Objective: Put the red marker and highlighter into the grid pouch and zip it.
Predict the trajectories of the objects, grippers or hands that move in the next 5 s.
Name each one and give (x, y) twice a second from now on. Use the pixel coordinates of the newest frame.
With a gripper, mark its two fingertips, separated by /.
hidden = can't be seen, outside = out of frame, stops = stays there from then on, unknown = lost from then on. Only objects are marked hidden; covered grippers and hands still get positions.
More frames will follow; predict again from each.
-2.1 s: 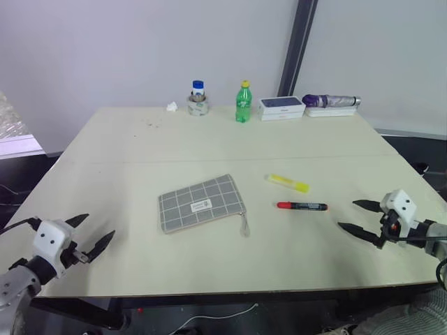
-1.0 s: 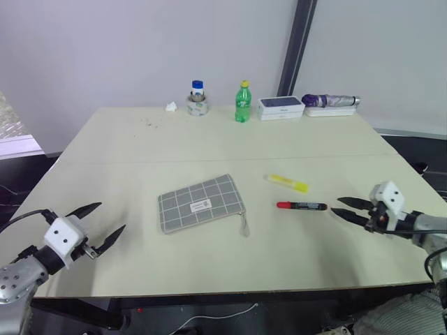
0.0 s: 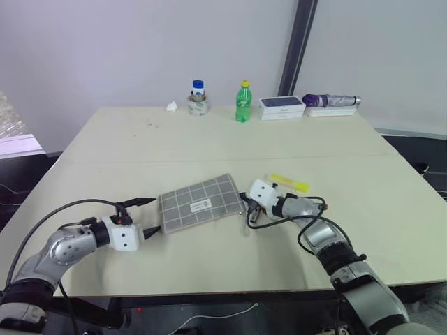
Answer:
grey grid pouch: (201, 203) (196, 201) (191, 200) (186, 197) (183, 196) (184, 195) (196, 191) (205, 190) (202, 189) stops
left gripper: (156, 199)/(161, 226) (167, 205)/(164, 224) (173, 212)/(166, 222) (171, 209)/(167, 218) (168, 208)/(167, 217) (170, 207)/(169, 215) (182, 199)/(181, 208) (189, 197)/(189, 204) (186, 196)/(185, 204) stops
right gripper: (240, 193)/(239, 195) (237, 188)/(234, 194) (237, 185)/(231, 195) (237, 187)/(222, 201) (236, 192)/(222, 201) (222, 201)/(219, 204) (199, 209)/(196, 213) (186, 211)/(184, 218) (194, 207)/(190, 230) (237, 193)/(224, 220) (259, 185)/(245, 208)

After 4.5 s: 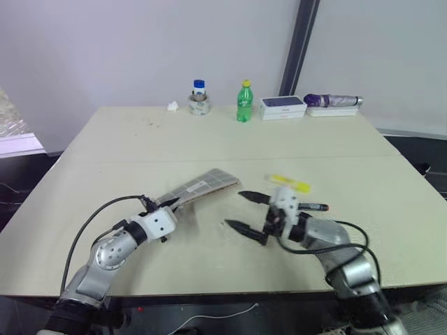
grey grid pouch: (196, 190) (199, 190) (202, 189) (204, 189) (202, 189) (201, 187) (204, 188) (208, 191) (211, 196) stops
yellow highlighter: (287, 183) (287, 183) (287, 183) (288, 183) (279, 175) (255, 188) (240, 199) (237, 200) (227, 204) (223, 207) hidden
left gripper: (180, 197)/(180, 205) (183, 197)/(183, 205) (187, 197)/(186, 205) (189, 197)/(188, 206) (187, 197)/(186, 206) (186, 195)/(186, 203) (189, 195)/(187, 204) (193, 198)/(190, 207) (196, 203)/(192, 211) (197, 206)/(193, 215) (196, 203)/(193, 211)
right gripper: (237, 193)/(224, 220) (259, 185)/(245, 208) (281, 178)/(266, 195) (298, 175)/(283, 187) (287, 177)/(279, 185) (263, 191)/(257, 200) (248, 202)/(243, 211) (242, 200)/(238, 208) (233, 202)/(229, 211) (231, 204)/(227, 218) (258, 202)/(247, 231)

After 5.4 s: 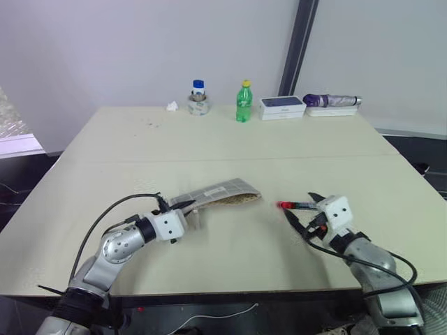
grey grid pouch: (214, 196) (217, 196) (218, 196) (220, 196) (223, 195) (227, 196) (227, 197) (233, 199) (237, 198) (235, 198) (233, 201)
red-capped black marker: (302, 206) (302, 206) (301, 209) (270, 206) (250, 204) (241, 201) (242, 200) (248, 202) (252, 201) (251, 200) hidden
left gripper: (196, 200)/(193, 209) (199, 202)/(196, 210) (200, 201)/(197, 210) (202, 200)/(199, 210) (206, 199)/(202, 209) (210, 200)/(205, 209) (210, 201)/(206, 210) (215, 204)/(211, 213) (220, 203)/(216, 212) (218, 202)/(214, 211) (203, 205)/(204, 219)
right gripper: (307, 193)/(282, 207) (311, 191)/(297, 212) (298, 204)/(295, 211) (267, 201)/(265, 208) (242, 198)/(240, 203) (230, 194)/(228, 208) (240, 196)/(233, 227) (235, 230)/(223, 255) (218, 219)/(204, 235) (228, 214)/(223, 223) (265, 210)/(261, 217)

